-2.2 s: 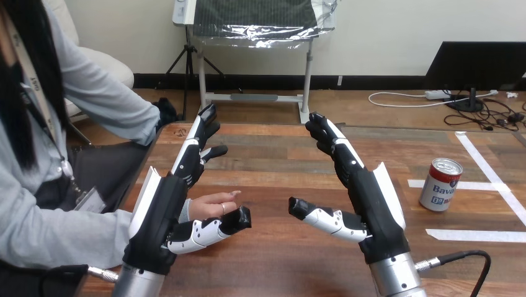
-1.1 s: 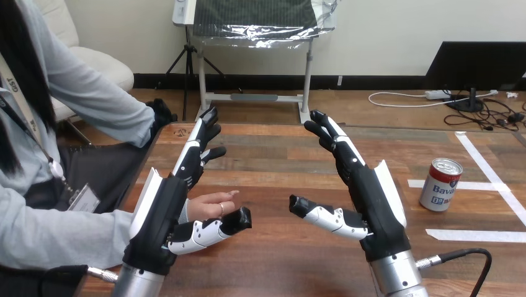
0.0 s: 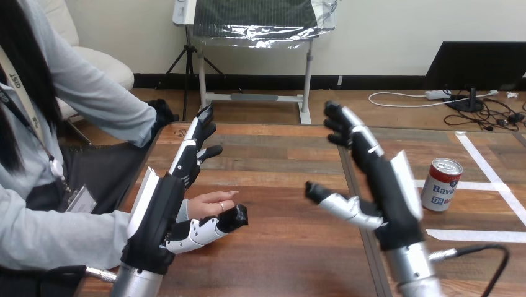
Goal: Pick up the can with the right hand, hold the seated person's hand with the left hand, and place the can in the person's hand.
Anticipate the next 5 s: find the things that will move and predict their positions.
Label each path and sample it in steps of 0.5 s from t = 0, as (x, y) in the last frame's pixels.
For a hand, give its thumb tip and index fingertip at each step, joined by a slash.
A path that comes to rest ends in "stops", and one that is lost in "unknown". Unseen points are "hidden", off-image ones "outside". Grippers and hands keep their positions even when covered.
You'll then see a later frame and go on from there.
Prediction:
right robot hand: (307, 189)/(329, 103) (338, 159)/(366, 72) (363, 129)/(403, 39) (379, 114)/(430, 31) (395, 104)/(456, 30) (411, 100)/(480, 34) (417, 106)/(489, 51) (418, 119)/(489, 73) (418, 132)/(488, 95) (418, 144)/(478, 113) (416, 153)/(474, 130)

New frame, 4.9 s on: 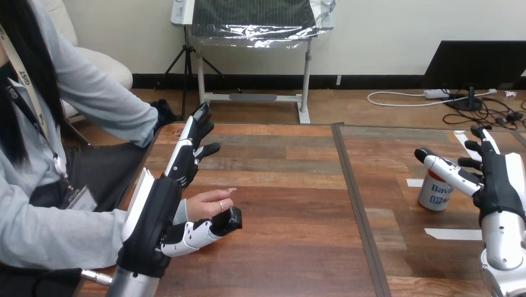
red and white can: (439, 185) (439, 185) (431, 185) (420, 186) (414, 184) stops
left robot hand: (239, 217)/(205, 104) (237, 217)/(205, 103) (233, 217)/(200, 105) (232, 220)/(201, 106) (232, 219)/(201, 101) (231, 221)/(203, 102) (230, 222)/(205, 103) stops
right robot hand: (416, 153)/(475, 129) (415, 156)/(472, 133) (413, 162)/(468, 140) (404, 171)/(458, 149) (395, 179)/(447, 157) (395, 177)/(446, 158) (395, 176)/(444, 158) (393, 176)/(443, 158) stops

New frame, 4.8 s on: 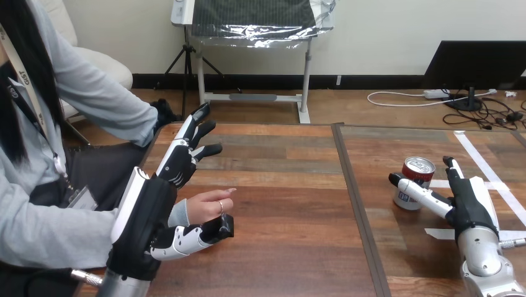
red and white can: (414, 184) (414, 184) (414, 184) (414, 184) (414, 184) (414, 184) (414, 184) (403, 189) (393, 197) (391, 201) (390, 202)
left robot hand: (231, 226)/(208, 104) (229, 226)/(205, 104) (229, 226)/(206, 105) (228, 226)/(204, 104) (227, 226)/(204, 104) (228, 226)/(205, 102) (228, 226)/(205, 103) (224, 224)/(202, 103) (221, 226)/(197, 103) (221, 230)/(198, 105) (218, 230)/(193, 105)
right robot hand: (390, 177)/(445, 158) (389, 176)/(444, 157) (389, 175)/(444, 155) (388, 176)/(444, 154) (384, 173)/(441, 148) (382, 166)/(440, 142) (383, 161)/(442, 137) (381, 158)/(442, 131) (375, 160)/(436, 132) (373, 164)/(433, 134) (373, 170)/(424, 138)

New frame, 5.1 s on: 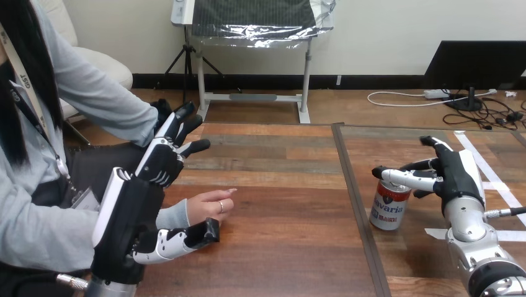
right robot hand: (373, 171)/(422, 139) (369, 167)/(421, 138) (369, 154)/(422, 135) (367, 148)/(418, 131) (364, 147)/(414, 129) (361, 151)/(411, 130) (357, 159)/(408, 135) (353, 167)/(404, 141) (348, 171)/(399, 146) (352, 172)/(403, 148) (354, 178)/(408, 154)

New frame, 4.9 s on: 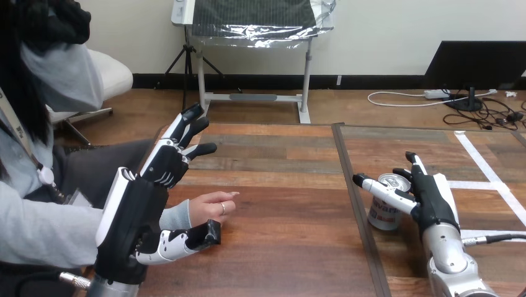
left robot hand: (218, 232)/(199, 106) (220, 235)/(202, 106) (220, 236)/(201, 107) (218, 236)/(199, 107) (218, 235)/(197, 107) (217, 235)/(197, 107) (216, 235)/(196, 106) (217, 235)/(196, 106) (218, 231)/(198, 104) (219, 227)/(199, 101) (225, 224)/(199, 101)
right robot hand: (354, 178)/(408, 154) (355, 180)/(409, 153) (356, 184)/(411, 156) (351, 191)/(406, 157) (350, 196)/(396, 161) (354, 195)/(389, 168) (357, 194)/(391, 173) (359, 192)/(396, 175) (359, 191)/(393, 174) (359, 189)/(388, 172) (358, 187)/(385, 171)

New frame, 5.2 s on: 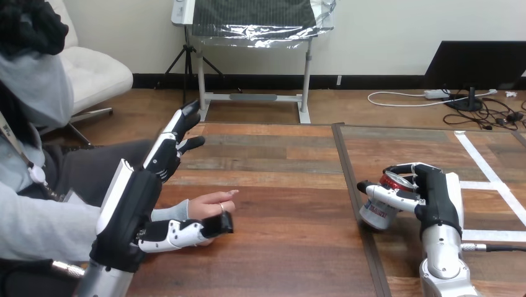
red and white can: (386, 201) (385, 194) (382, 187) (380, 184) (378, 185) (374, 189) (371, 196) (370, 204) stops
left robot hand: (230, 222)/(198, 102) (230, 221)/(195, 105) (224, 215)/(187, 104) (223, 214)/(184, 103) (225, 214)/(187, 105) (229, 220)/(195, 113) (226, 225)/(199, 120) (218, 228)/(199, 125) (221, 225)/(203, 120) (222, 221)/(204, 114) (222, 219)/(204, 112)
right robot hand: (358, 185)/(384, 171) (356, 179)/(381, 164) (353, 173)/(378, 156) (351, 171)/(376, 153) (349, 172)/(374, 153) (346, 175)/(370, 154) (344, 177)/(366, 154) (343, 176)/(365, 153) (339, 177)/(360, 153) stops

